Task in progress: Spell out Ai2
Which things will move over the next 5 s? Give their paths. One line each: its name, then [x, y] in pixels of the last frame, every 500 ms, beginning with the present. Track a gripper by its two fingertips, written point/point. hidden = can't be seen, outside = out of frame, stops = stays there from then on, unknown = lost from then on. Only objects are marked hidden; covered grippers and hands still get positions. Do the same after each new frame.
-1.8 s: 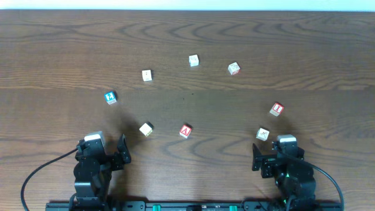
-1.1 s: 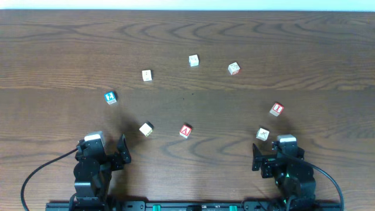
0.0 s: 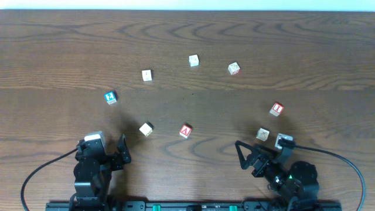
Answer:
robot's right gripper: [238, 143]/[255, 146] [241, 128]/[264, 132] [255, 92]/[282, 103] [267, 97]/[288, 114] [267, 107]/[284, 120] [271, 110]/[282, 117] [270, 110]/[281, 116] [272, 110]/[278, 113] [259, 70]/[266, 71] [195, 85]/[202, 84] [189, 90]/[196, 89]

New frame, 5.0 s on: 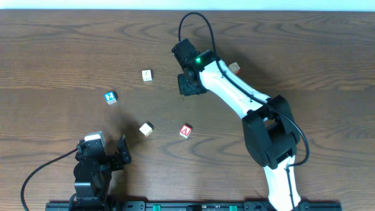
robot's right gripper: [189, 90]/[196, 89] [192, 91]/[199, 91] [191, 93]/[197, 92] [189, 93]/[197, 93] [188, 93]/[199, 93] [181, 84]/[205, 83] [177, 120]/[204, 115] [177, 138]/[199, 140] [177, 129]/[195, 133] [181, 132]/[190, 134] [184, 132]/[193, 132]

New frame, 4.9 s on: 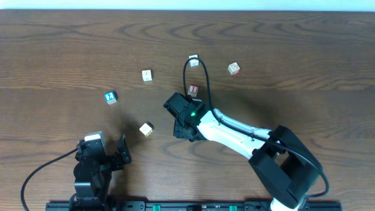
robot's right gripper: [183, 132]/[192, 133] [197, 129]/[206, 129] [205, 106]/[218, 106] [190, 123]/[211, 120] [195, 127]/[209, 125] [198, 127]/[206, 125] [203, 105]/[210, 105] [198, 81]/[205, 81] [176, 79]/[183, 78] [175, 87]/[182, 87] [178, 89]/[184, 89]

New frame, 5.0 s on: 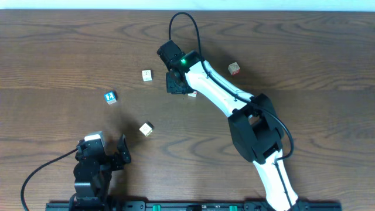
robot's left gripper: [98, 135]/[126, 133] [98, 135]/[126, 133] [98, 135]/[126, 133] [98, 135]/[126, 133] [98, 135]/[126, 133] [98, 135]/[126, 133] [98, 134]/[127, 132] [115, 127]/[137, 126] [88, 101]/[118, 94] [96, 87]/[123, 78] [101, 96]/[125, 84]
robot's right gripper: [178, 89]/[184, 88] [180, 89]/[186, 89] [180, 90]/[187, 90] [178, 89]/[188, 89] [175, 66]/[188, 65] [184, 64]/[213, 58] [242, 113]/[275, 101] [240, 148]/[274, 133] [233, 122]/[269, 107] [237, 116]/[274, 103] [248, 113]/[286, 104]

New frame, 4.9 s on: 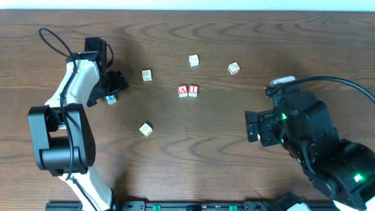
blue number 2 block: [110, 97] [110, 97] [111, 97] [112, 97] hidden hidden hidden hidden hidden hidden [206, 89]
robot's left gripper: [101, 95]/[125, 83] [108, 97]/[124, 89] [112, 94]/[120, 90] [114, 94]/[119, 91] [145, 66]/[151, 65] [220, 81]/[226, 83] [216, 92]/[222, 93] [212, 89]/[218, 91] [209, 88]/[216, 90] [207, 88]/[218, 90] [213, 75]/[226, 78]
robot's right gripper: [247, 114]/[285, 105] [249, 109]/[287, 102] [250, 109]/[288, 102] [249, 108]/[287, 102] [277, 97]/[320, 97] [307, 99]/[354, 105] [306, 102]/[353, 107] [303, 105]/[350, 109] stops

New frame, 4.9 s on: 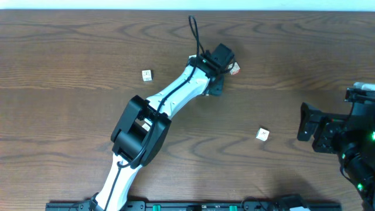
robot's left gripper: [209, 82]/[222, 85] [193, 40]/[200, 41] [108, 28]/[113, 26] [120, 58]/[126, 56] [171, 72]/[171, 72] [171, 83]/[172, 83] [175, 85]/[175, 85] [176, 83]/[176, 83] [177, 83]/[177, 82] [177, 83]/[178, 82] [176, 87]/[176, 87]
robot's right gripper: [303, 105]/[350, 109] [285, 101]/[326, 104] [263, 62]/[280, 69] [234, 63]/[245, 72] [233, 77]/[233, 77] [222, 88]/[222, 88] [218, 90]/[218, 90] [216, 85]/[216, 85] [210, 86]/[210, 86] [208, 86]/[208, 86] [209, 89]/[209, 89]

